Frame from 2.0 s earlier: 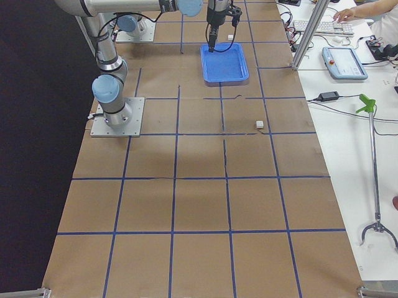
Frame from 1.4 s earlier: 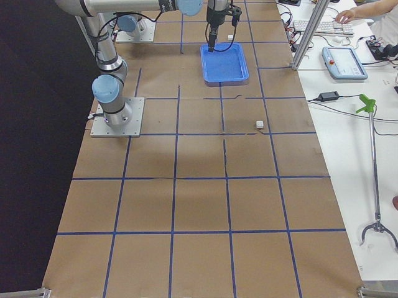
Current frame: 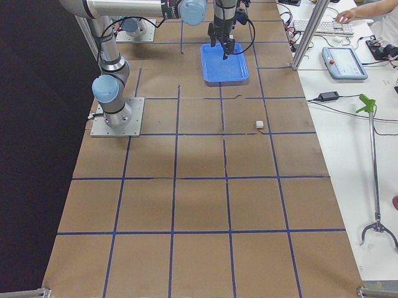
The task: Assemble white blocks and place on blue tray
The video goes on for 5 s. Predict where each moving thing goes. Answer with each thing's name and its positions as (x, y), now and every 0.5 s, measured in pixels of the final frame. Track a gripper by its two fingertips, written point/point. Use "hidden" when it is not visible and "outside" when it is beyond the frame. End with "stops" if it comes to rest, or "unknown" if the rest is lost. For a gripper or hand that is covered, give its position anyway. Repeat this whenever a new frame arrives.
white block: (230, 37) hidden (230, 37) (229, 41) (227, 46) (225, 51) (223, 55) (223, 57) stops
robot's left gripper: (231, 20)/(232, 28) (229, 31)/(230, 38) (230, 33)/(230, 39) (232, 33)/(232, 36) (233, 36)/(232, 39) (228, 47)/(223, 49) (225, 54)/(220, 55) (225, 58)/(220, 59) (227, 58)/(218, 59) (230, 44)/(216, 45) (221, 15)/(206, 15)
robot's right gripper: (214, 48)/(226, 60) (229, 68)/(249, 73) (255, 93)/(275, 93) (259, 109)/(278, 109) (252, 116)/(270, 116) (250, 119)/(267, 119) (251, 124)/(267, 123) (253, 124)/(264, 123) (257, 122)/(264, 122) (259, 112)/(265, 112) (248, 91)/(254, 91)

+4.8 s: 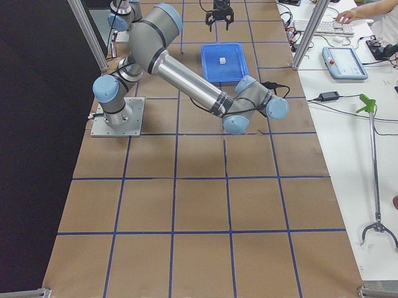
robot's left gripper: (227, 29)/(212, 30) (216, 5)/(202, 5) outside outside outside outside stops
robot's right gripper: (254, 103)/(261, 103) (240, 80)/(246, 79) (232, 68)/(238, 67) (225, 61)/(231, 61) (222, 62)/(228, 62) stops

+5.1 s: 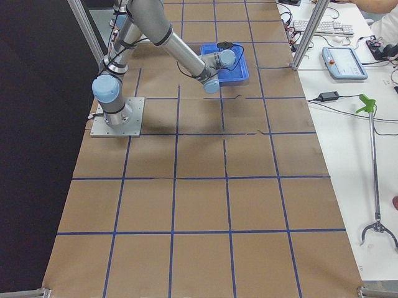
robot's right gripper: (220, 62)/(225, 62) (219, 62)/(224, 62) (219, 62)/(225, 62) (219, 63)/(224, 63) (219, 63)/(225, 63) (217, 62)/(227, 62) (218, 60)/(232, 60) (226, 55)/(240, 58) (227, 55)/(240, 62) (227, 56)/(238, 66) (222, 53)/(227, 65)

